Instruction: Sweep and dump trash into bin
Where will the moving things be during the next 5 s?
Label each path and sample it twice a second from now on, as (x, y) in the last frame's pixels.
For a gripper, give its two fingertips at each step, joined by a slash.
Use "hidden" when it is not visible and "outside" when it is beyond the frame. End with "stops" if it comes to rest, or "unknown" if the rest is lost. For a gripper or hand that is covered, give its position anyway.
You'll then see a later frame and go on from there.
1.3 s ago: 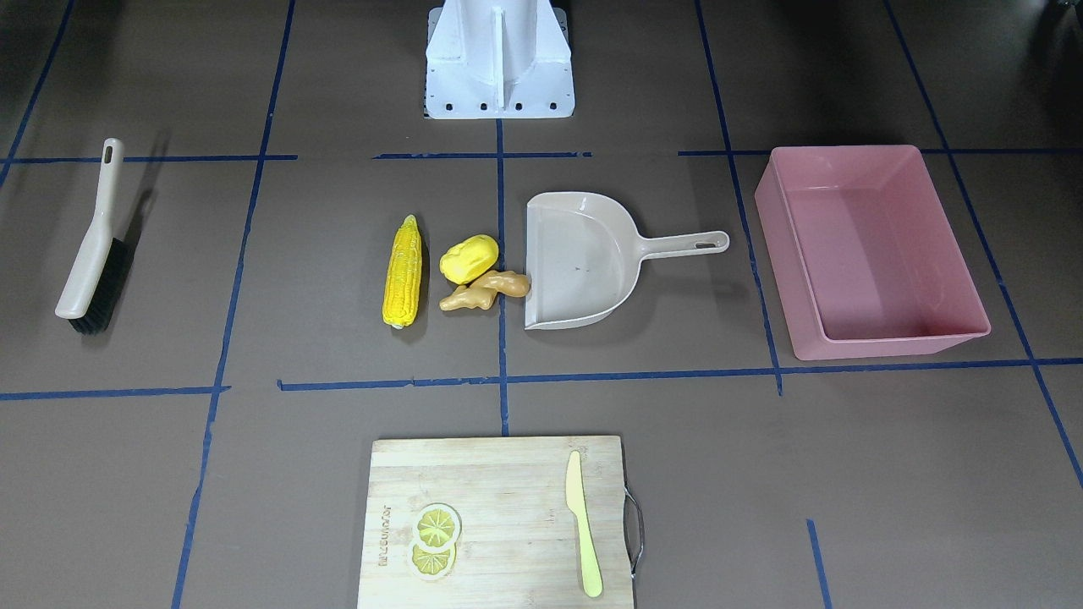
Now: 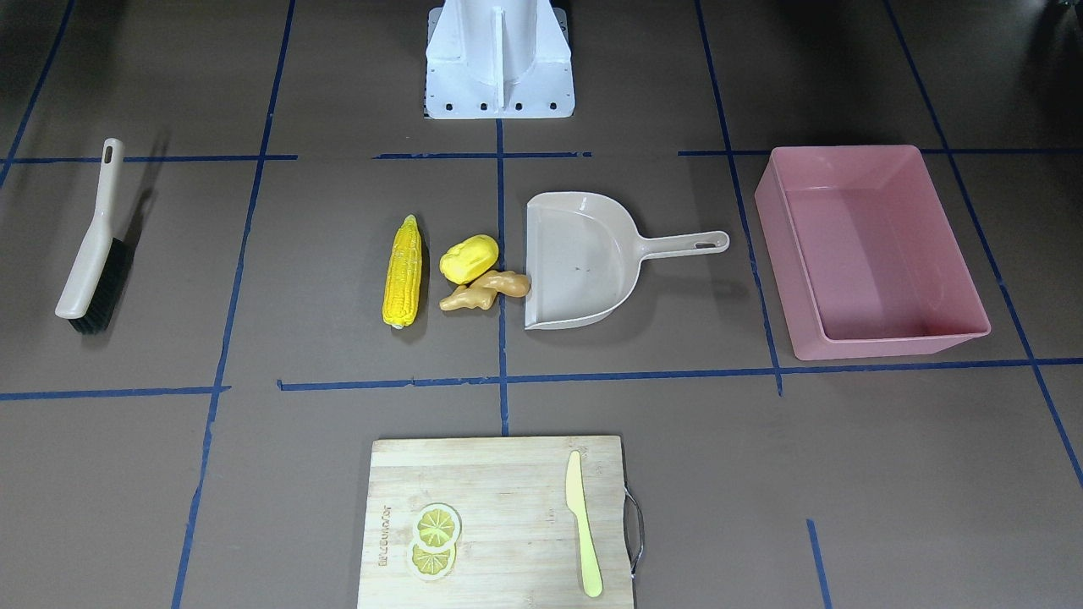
robot's left gripper: outside outside outside/(1010, 187) (991, 234)/(920, 191) (858, 229)/(806, 176) (797, 232)/(764, 173) (737, 248)/(715, 194) (702, 249)/(688, 195) (695, 249)/(683, 195) stops
robot's right gripper: outside outside outside outside outside outside outside outside (56, 219)/outside (134, 205)/(77, 199) (149, 200)/(94, 192)

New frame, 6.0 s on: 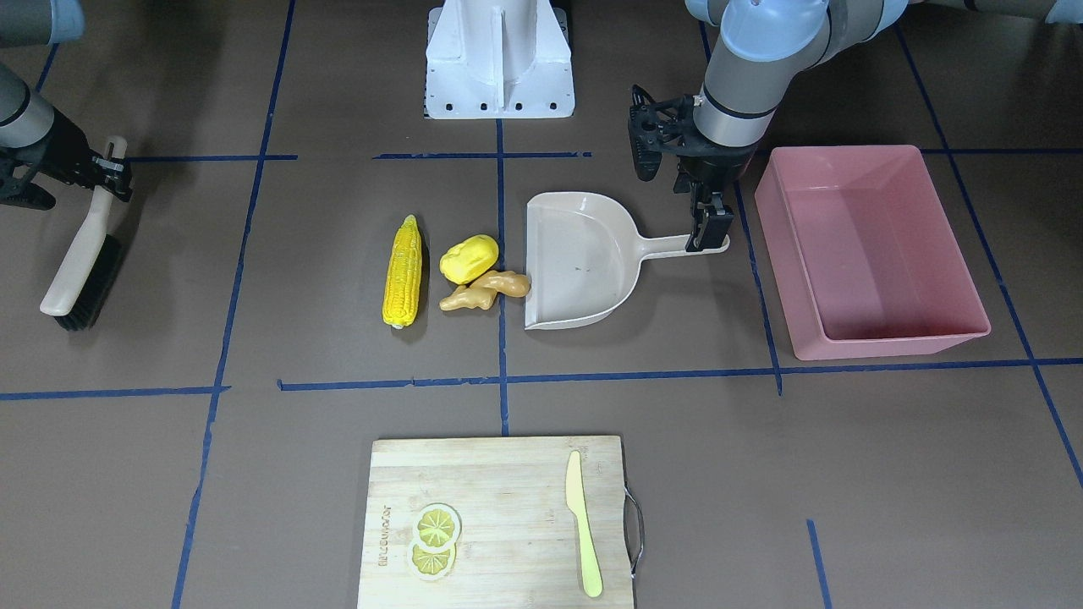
white hand brush with black bristles: (88, 255) (107, 257) (126, 259) (142, 263) (158, 268) (174, 272) (201, 269) (229, 260) (258, 252) (286, 252) (313, 252)
white dustpan: (589, 259) (589, 259) (589, 259) (589, 259) (589, 259) (589, 259) (589, 263) (598, 275) (606, 284) (595, 274) (585, 263)
robot's left gripper: (693, 249)/(683, 195) (696, 249)/(686, 195) (680, 244)/(674, 191) (678, 253)/(672, 201) (675, 270)/(669, 219) (678, 275)/(672, 226) (679, 266)/(676, 247) (686, 275)/(683, 258) (700, 281)/(696, 263) (687, 266)/(684, 248) (676, 252)/(673, 234)
robot's right gripper: (134, 198)/(118, 195) (143, 188)/(127, 187) (172, 198)/(156, 197) (195, 200)/(179, 199) (209, 201)/(192, 201) (217, 204)/(200, 204) (239, 205)/(222, 204) (272, 194)/(255, 194) (287, 189)/(269, 188) (305, 185)/(288, 184) (320, 180)/(304, 180)

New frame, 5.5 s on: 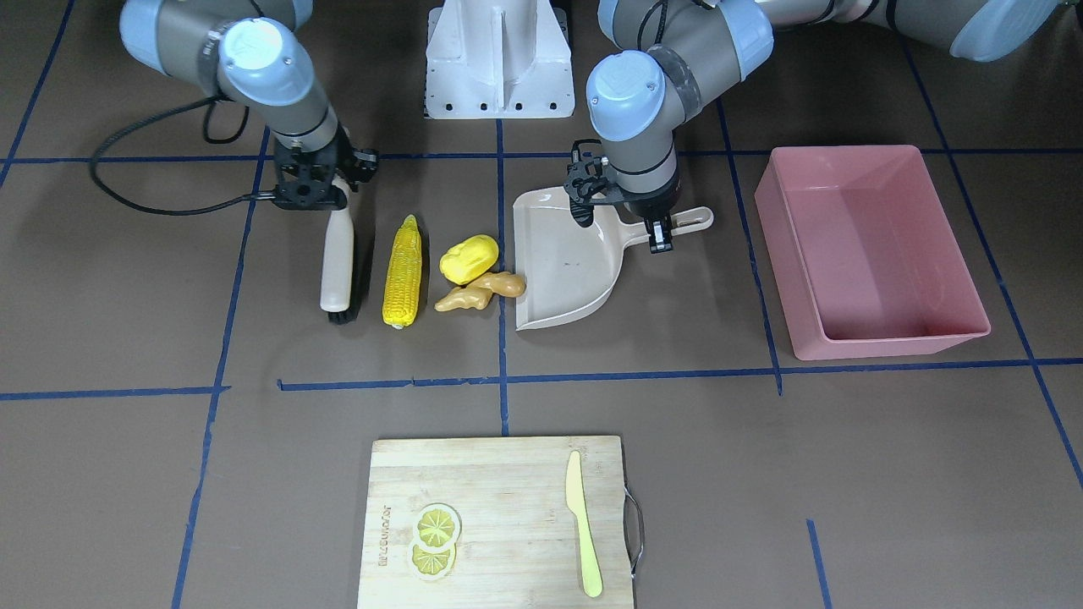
white hand brush with black bristles: (338, 252) (377, 248) (416, 244) (448, 240) (448, 241) (403, 245) (350, 253) (281, 270) (200, 292) (142, 305) (99, 311)
white dustpan: (575, 254) (557, 258) (538, 262) (520, 265) (507, 264) (503, 260) (520, 255) (593, 247) (733, 229) (836, 220) (914, 216)
yellow corn cob: (403, 274) (429, 272) (456, 270) (478, 270) (483, 272) (477, 268) (495, 264) (575, 257) (728, 240) (836, 231) (913, 228)
yellow potato: (469, 259) (482, 249) (495, 238) (507, 230) (509, 231) (502, 225) (516, 219) (585, 206) (715, 182) (811, 172) (884, 172)
tan ginger root: (481, 291) (493, 290) (506, 289) (518, 287) (524, 284) (518, 281) (535, 277) (613, 265) (757, 235) (862, 218) (940, 210)
robot's left gripper: (667, 248)/(665, 230) (655, 251)/(653, 233) (633, 260)/(631, 242) (613, 262)/(612, 244) (604, 275)/(603, 258) (596, 272)/(594, 255) (604, 266)/(601, 247) (679, 261)/(673, 241) (813, 227)/(800, 208) (967, 183)/(945, 166) (1037, 158)/(1015, 143)
robot's right gripper: (360, 189)/(344, 189) (410, 189)/(394, 189) (439, 187)/(423, 187) (466, 179)/(450, 179) (467, 179)/(451, 180) (446, 178)/(428, 179) (390, 178)/(371, 178) (335, 195)/(316, 193) (266, 212)/(248, 209) (203, 228)/(184, 226) (144, 235)/(125, 234)

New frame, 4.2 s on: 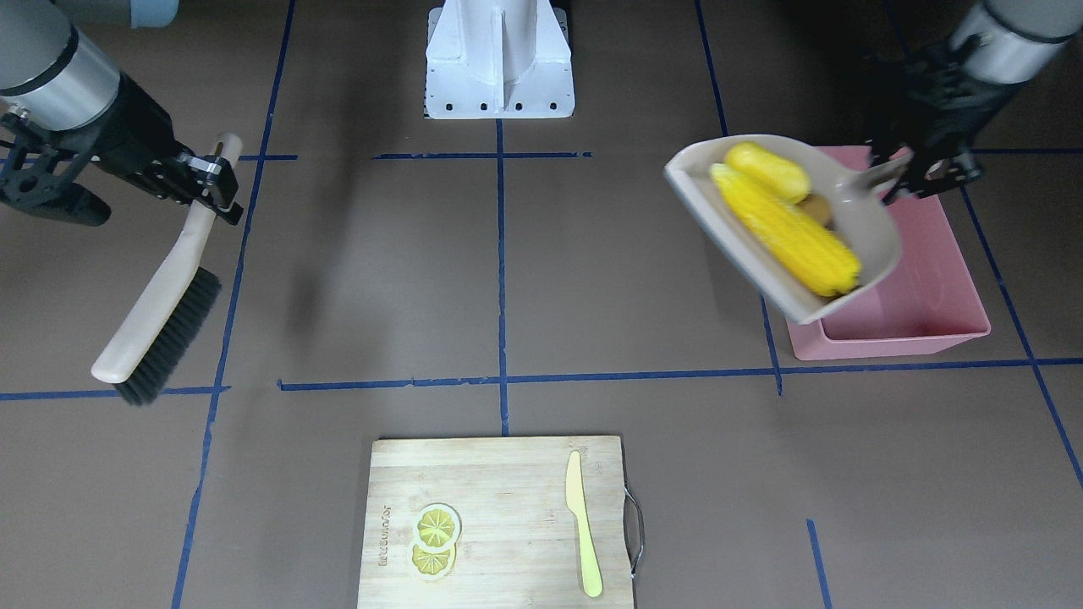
white hand brush with black bristles: (168, 301) (125, 307) (82, 313) (39, 319) (26, 308) (18, 294) (19, 279) (35, 268) (50, 256) (61, 251) (62, 259)
white dustpan: (789, 222) (867, 218) (945, 215) (1023, 212) (1008, 210) (990, 203) (991, 186) (988, 183) (985, 180) (979, 178) (967, 180)
yellow corn cob: (789, 233) (866, 230) (944, 227) (1021, 224) (982, 226) (913, 232) (802, 247) stops
yellow potato: (767, 173) (840, 172) (913, 171) (986, 171) (968, 172) (931, 177) (860, 191) (836, 190) (812, 190) (795, 189) (795, 189)
tan ginger root: (814, 223) (893, 215) (971, 207) (1050, 199) (1027, 204) (967, 215) (834, 241) (841, 250) (849, 258) stops
robot's left gripper: (879, 206)/(862, 187) (1006, 172)/(983, 155) (1048, 153)/(1026, 138) outside outside outside outside outside outside outside outside
robot's right gripper: (242, 219)/(224, 216) (177, 232)/(158, 230) (131, 236)/(111, 235) (103, 235)/(83, 234) (92, 229)/(72, 228) (75, 217)/(55, 216) (71, 206)/(51, 204) (100, 199)/(81, 198) (108, 190)/(89, 189) (89, 181)/(71, 180) (91, 189)/(73, 188)

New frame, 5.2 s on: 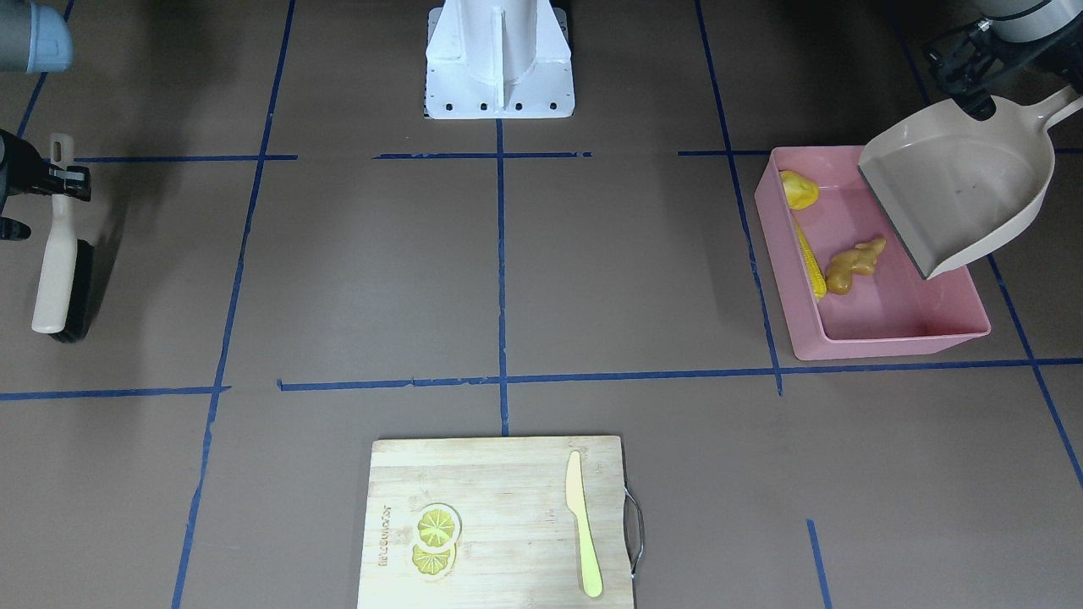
white hand brush with black bristles: (63, 262) (65, 271) (72, 273) (81, 270) stops
white dustpan: (963, 181) (959, 181) (940, 182) (909, 182) (837, 196) (742, 217) (655, 236) (627, 245) (606, 254) (595, 261) (591, 263)
robot's left gripper: outside outside outside (1078, 119)/(1061, 103) (974, 145)/(956, 129) (839, 214)/(827, 195) (762, 239)/(759, 219) (712, 253)/(710, 233) (702, 260)/(700, 241) (688, 264)/(686, 245) (685, 264)/(683, 245)
robot's right gripper: (94, 195)/(76, 195) (94, 206)/(77, 206) (103, 207)/(65, 206) (111, 208)/(48, 208) (63, 225)/outside (25, 237)/outside (10, 243)/outside stops

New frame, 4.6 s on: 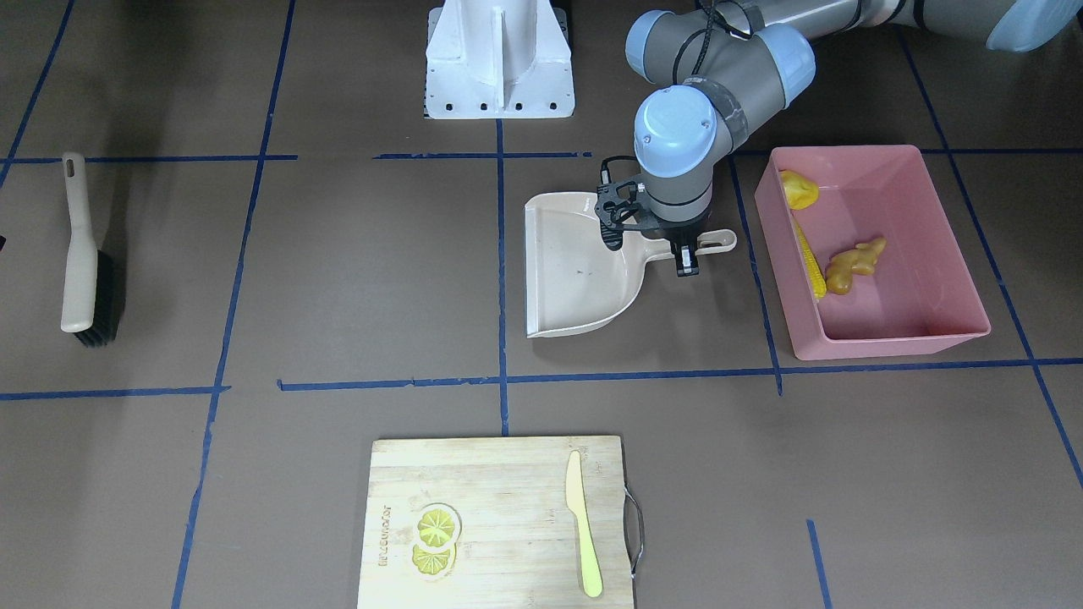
robot's left gripper: (687, 265)/(685, 246) (684, 263)/(682, 244) (680, 268)/(676, 228) (681, 267)/(672, 217) (724, 254)/(697, 202) (877, 257)/(822, 210) (1064, 259)/(981, 226) outside/(1068, 234) outside outside outside
robot's right gripper: (6, 247)/outside (6, 248)/outside (6, 248)/outside (6, 248)/outside (6, 249)/outside (4, 252)/outside outside outside outside outside outside

